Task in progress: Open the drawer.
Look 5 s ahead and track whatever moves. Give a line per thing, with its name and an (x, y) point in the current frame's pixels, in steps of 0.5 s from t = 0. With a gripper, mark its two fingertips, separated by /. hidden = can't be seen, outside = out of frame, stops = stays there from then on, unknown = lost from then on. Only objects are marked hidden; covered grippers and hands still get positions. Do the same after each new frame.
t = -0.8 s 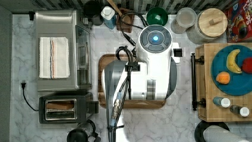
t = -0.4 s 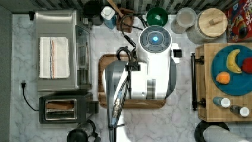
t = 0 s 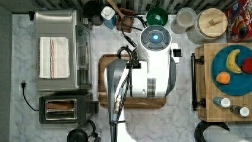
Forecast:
gripper: (156, 72)/(141, 59) (161, 74)/(143, 67) (177, 82)/(158, 79) (193, 87)/(174, 85) (203, 78)/(184, 77) (202, 72)/(184, 73) (203, 75)/(185, 76) (202, 80)/(185, 81) (199, 81)/(182, 81) (197, 84)/(181, 84) (197, 82)/(181, 78)

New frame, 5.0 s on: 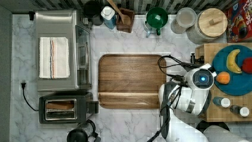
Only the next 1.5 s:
wooden drawer with black handle: (224, 83) (212, 83) (193, 83) (184, 83)
gripper: (197, 82)/(181, 78) (186, 78)/(170, 74) (163, 75)/(147, 72) (155, 75)/(139, 73)

